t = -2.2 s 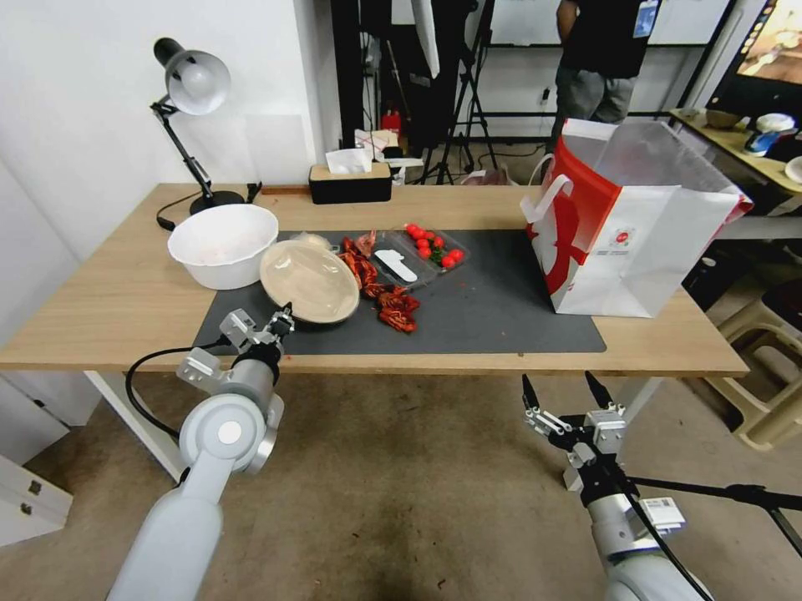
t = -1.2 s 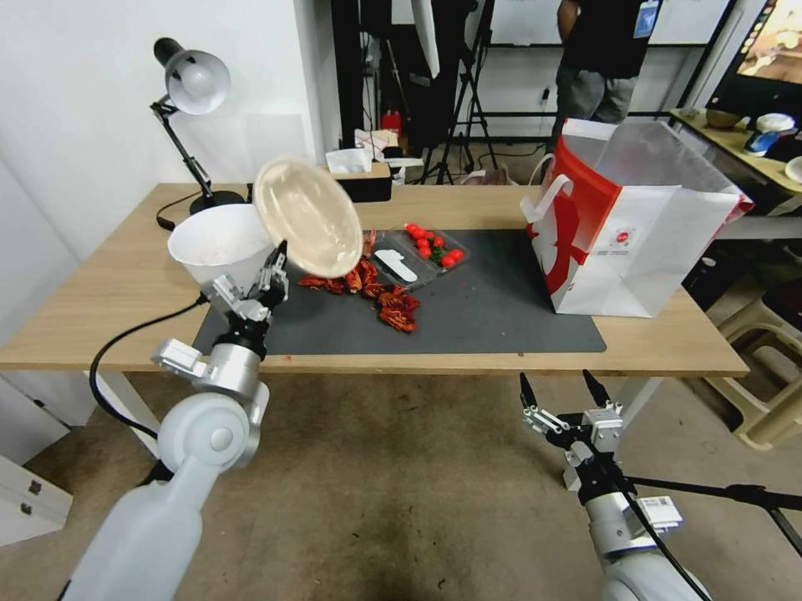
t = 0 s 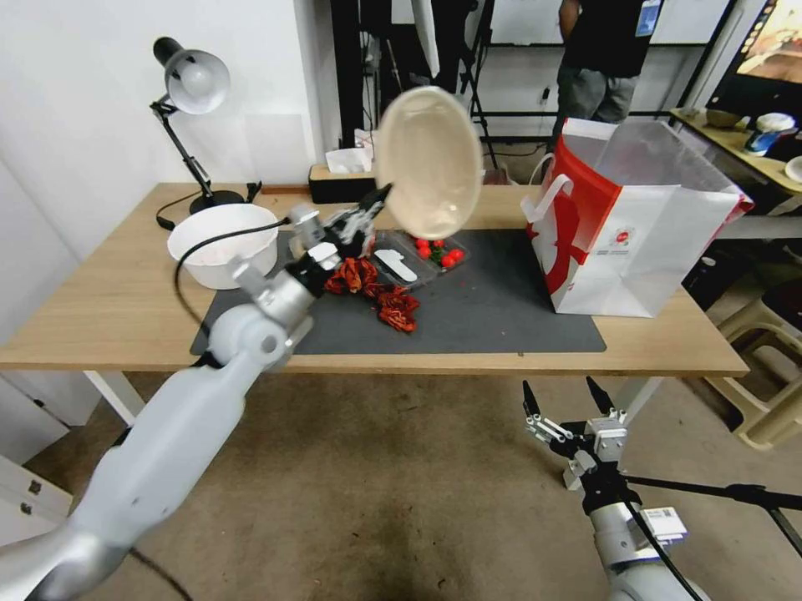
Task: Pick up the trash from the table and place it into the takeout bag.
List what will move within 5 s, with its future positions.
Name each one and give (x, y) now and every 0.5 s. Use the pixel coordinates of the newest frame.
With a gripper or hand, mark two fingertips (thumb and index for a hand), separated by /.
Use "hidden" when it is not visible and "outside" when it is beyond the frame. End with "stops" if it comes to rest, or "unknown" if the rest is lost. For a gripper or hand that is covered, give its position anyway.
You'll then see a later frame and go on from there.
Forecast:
beige paper bowl: (430, 163) (518, 115) (578, 94) hidden hidden hidden hidden hidden hidden hidden hidden
human hand on the left: outside outside outside outside outside outside outside outside outside (674, 66)/(665, 74) (639, 77)/(633, 83)
robot's left gripper: (395, 185)/(395, 185) (476, 135)/(476, 135) (536, 109)/(536, 109) (589, 103)/(590, 103) (620, 118)/(620, 118) (607, 124)/(628, 142) (498, 125)/(547, 148) (427, 145)/(479, 160) (359, 188)/(411, 196) (299, 263)/(353, 270) (266, 308)/(324, 311)
robot's right gripper: (586, 379)/(525, 384) (589, 384)/(527, 389) (587, 390)/(524, 395) (591, 393)/(528, 397) (594, 393)/(530, 396) (591, 393)/(528, 396) (587, 394)/(524, 397) (586, 394)/(523, 398) (582, 395)/(521, 399) stops

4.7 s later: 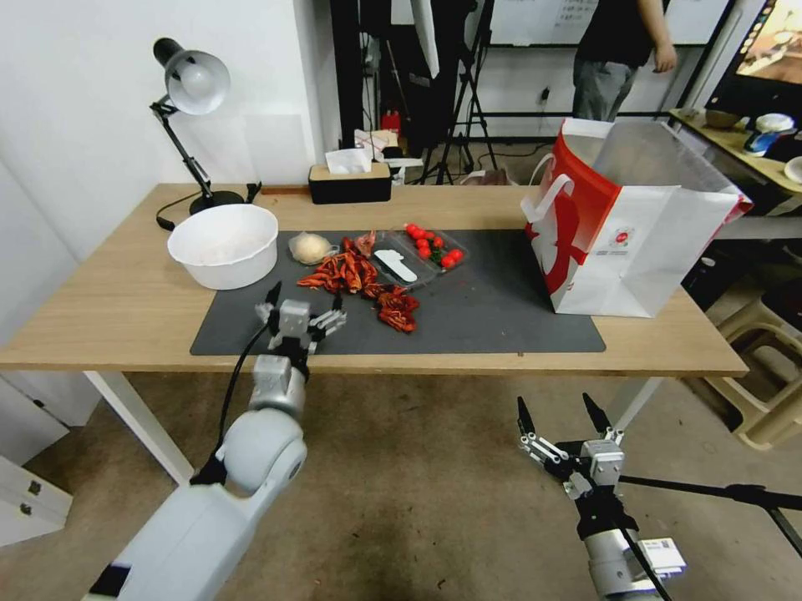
human hand on the left: (674, 66)/(665, 74) (619, 83)/(612, 89) (573, 95)/(565, 103) (608, 96)/(600, 104) (644, 97)/(635, 106) (665, 98)/(657, 106) outside outside outside outside outside
robot's left gripper: (281, 286)/(337, 291) (254, 311)/(313, 313) (242, 320)/(303, 320) (257, 305)/(315, 307) (284, 262)/(337, 267) (314, 247)/(364, 252) (307, 236)/(354, 240) (300, 239)/(346, 239) (293, 238)/(338, 238) (293, 239)/(338, 239) (292, 246)/(336, 246)

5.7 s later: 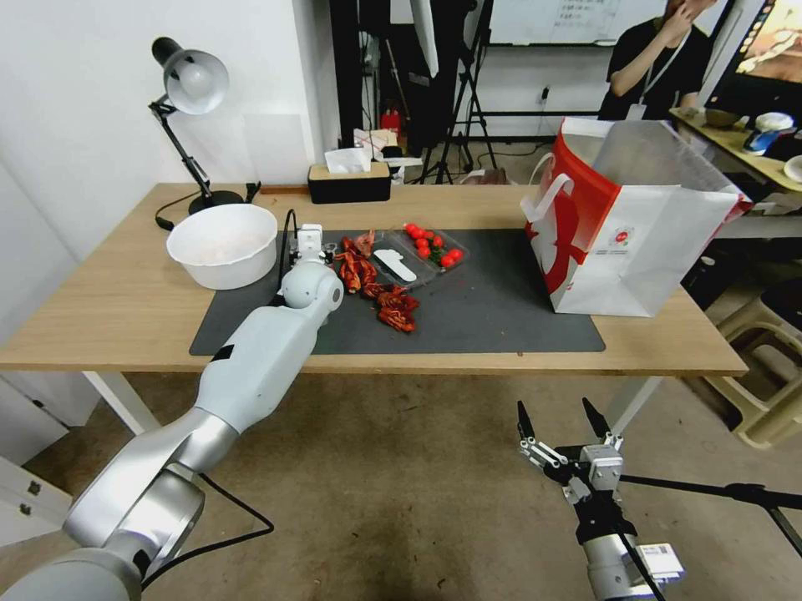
bun in clear plastic wrapper: hidden hidden (356, 177) (396, 141) (461, 114) (525, 109) (554, 111) (583, 113) (606, 121) (616, 134) (618, 138)
robot's left gripper: (303, 246)/(320, 245) (318, 237)/(322, 236) (334, 203)/(337, 203) (369, 174)/(372, 174) (414, 124)/(417, 125) (505, 109)/(508, 111) (593, 111)/(596, 113) (609, 112)/(612, 114) (603, 116)/(606, 118) (616, 140)/(618, 143) (615, 132)/(622, 152)

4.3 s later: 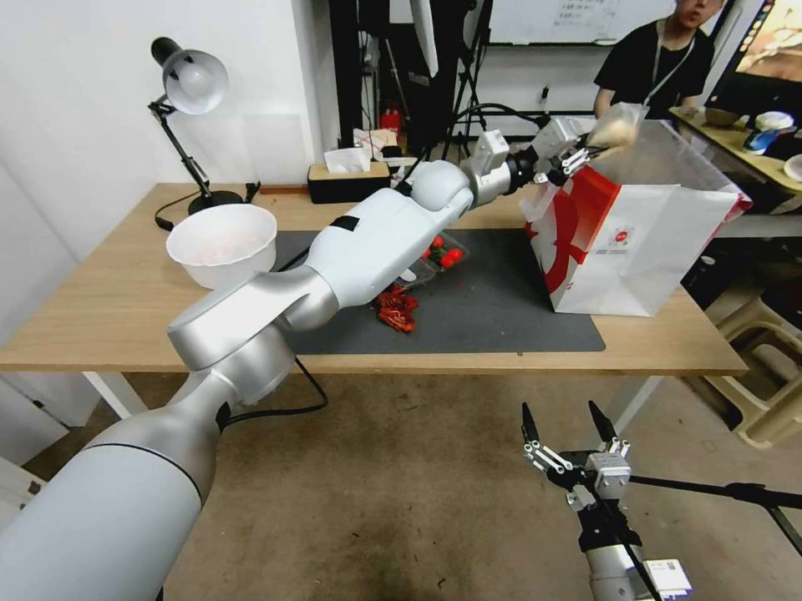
robot's left gripper: (615, 134)/(617, 137) (616, 138)/(619, 147) (615, 115)/(628, 158) (609, 104)/(626, 166) (582, 80)/(628, 123) (473, 106)/(527, 129) (386, 169)/(440, 182) (314, 219)/(370, 225) (270, 258)/(329, 261) (242, 305)/(304, 304) (224, 361)/(288, 356)

